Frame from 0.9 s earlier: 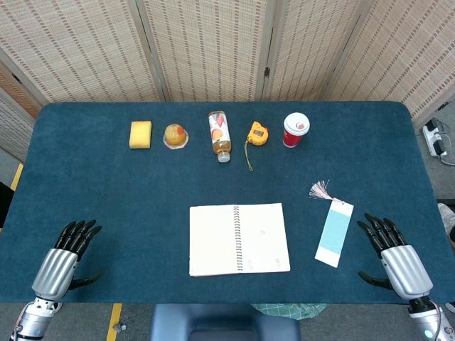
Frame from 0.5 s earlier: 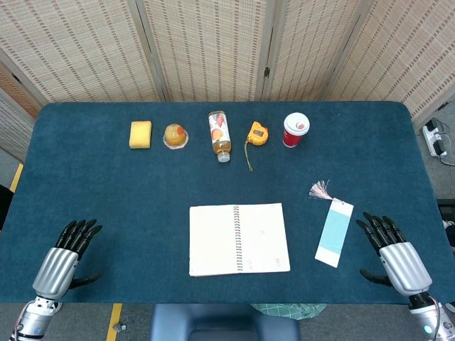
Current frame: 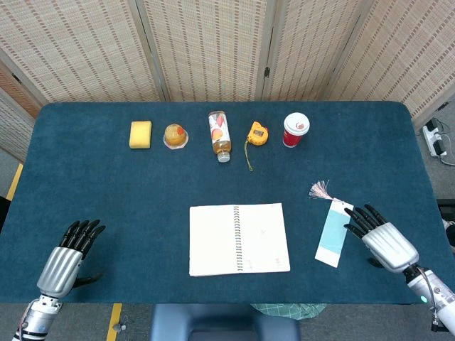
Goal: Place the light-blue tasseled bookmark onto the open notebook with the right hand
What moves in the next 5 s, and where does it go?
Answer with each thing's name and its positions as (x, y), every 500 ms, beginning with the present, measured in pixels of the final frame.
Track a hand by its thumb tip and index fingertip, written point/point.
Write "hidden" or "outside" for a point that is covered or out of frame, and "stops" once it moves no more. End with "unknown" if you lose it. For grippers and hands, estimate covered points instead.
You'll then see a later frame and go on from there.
light-blue tasseled bookmark: (333, 229) (333, 229) (333, 229) (333, 229) (333, 229) (334, 229) (328, 226) (296, 216) (267, 221) (258, 230) (258, 234)
left robot hand: (104, 273)/(105, 226) (102, 271)/(103, 224) (100, 269)/(102, 222) (100, 269)/(102, 222) (100, 269)/(101, 222) (100, 268)/(101, 222) (100, 268)/(100, 221) (99, 267)/(98, 220) (96, 265)/(93, 218) stops
right robot hand: (368, 260)/(344, 226) (357, 256)/(333, 229) (346, 253)/(323, 232) (342, 252)/(320, 233) (338, 249)/(318, 234) (336, 246)/(319, 234) (330, 243)/(314, 230) (302, 234)/(286, 221) (272, 240)/(257, 229) (261, 253)/(246, 246) (261, 259)/(245, 253)

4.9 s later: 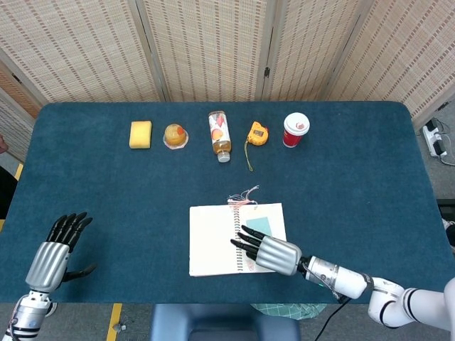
right robot hand: (261, 259)/(246, 253) (259, 261)/(242, 254) (263, 259)/(244, 247) (299, 273)/(267, 247) (301, 298)/(275, 278) (294, 299)/(269, 281) (288, 295)/(263, 277) (283, 291)/(259, 273) (284, 284)/(261, 266) (284, 276)/(262, 256) (282, 271)/(262, 252)

